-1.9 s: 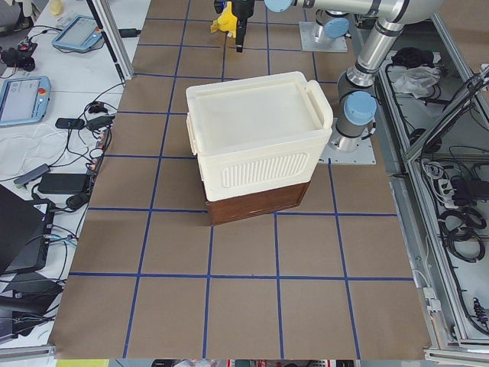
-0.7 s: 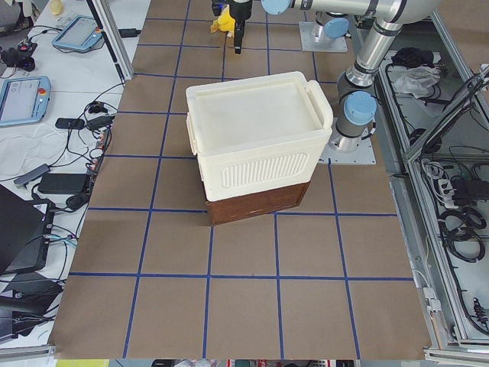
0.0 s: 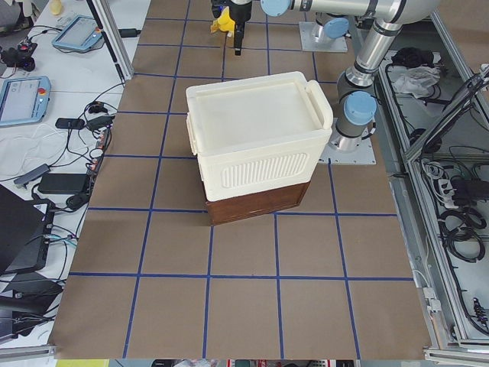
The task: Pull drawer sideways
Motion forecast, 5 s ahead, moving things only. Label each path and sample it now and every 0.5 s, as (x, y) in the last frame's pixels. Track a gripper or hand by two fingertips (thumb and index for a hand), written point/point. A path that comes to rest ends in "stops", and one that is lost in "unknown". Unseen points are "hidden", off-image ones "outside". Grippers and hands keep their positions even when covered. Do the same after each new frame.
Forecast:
black gripper: (238, 55)/(238, 53) (237, 64)/(237, 62) (236, 85)/(235, 83) (235, 104)/(233, 102) (233, 115)/(230, 112) (231, 118)/(228, 116) (230, 121)/(227, 118) (230, 125)/(227, 122) (230, 129)/(227, 127) stops

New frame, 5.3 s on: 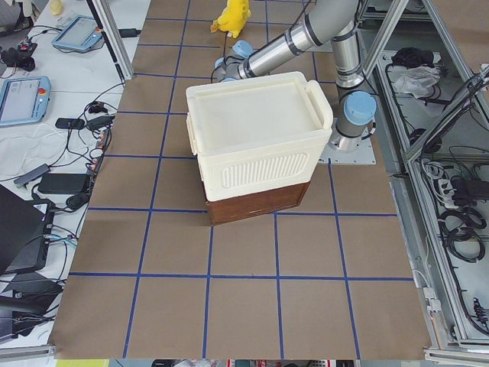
black gripper: (231, 132)/(228, 130) (231, 132)/(228, 129) (231, 132)/(228, 130) (230, 132)/(227, 129) (230, 130)/(226, 128) (229, 129)/(226, 127) (229, 126)/(226, 124) (231, 123)/(228, 121) (232, 120)/(229, 118) (233, 118)/(230, 115) (234, 116)/(231, 114)

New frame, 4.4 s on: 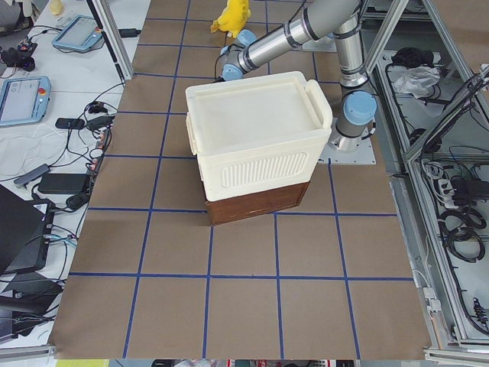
black gripper: (233, 118)/(230, 115) (234, 116)/(231, 114) (234, 114)/(231, 112) (235, 113)/(232, 110) (235, 111)/(232, 109) (235, 109)/(232, 107) (236, 108)/(233, 106) (236, 94)/(233, 92) (235, 78)/(232, 77) (235, 63)/(232, 62) (239, 54)/(237, 53)

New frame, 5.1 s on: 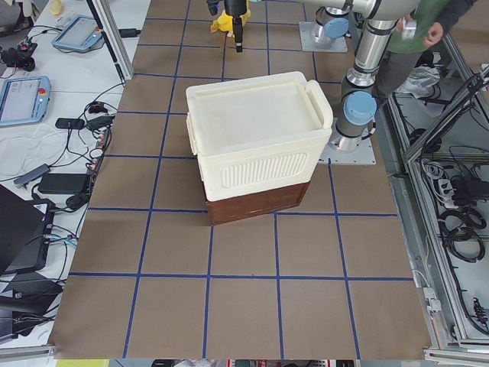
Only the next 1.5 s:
black gripper: (240, 52)/(238, 51) (236, 52)/(235, 51) (232, 53)/(232, 51) (230, 54)/(230, 52)
hand on the left: (410, 20)/(403, 31) (418, 99)/(411, 106) (422, 150)/(415, 155) (419, 148)/(413, 152)

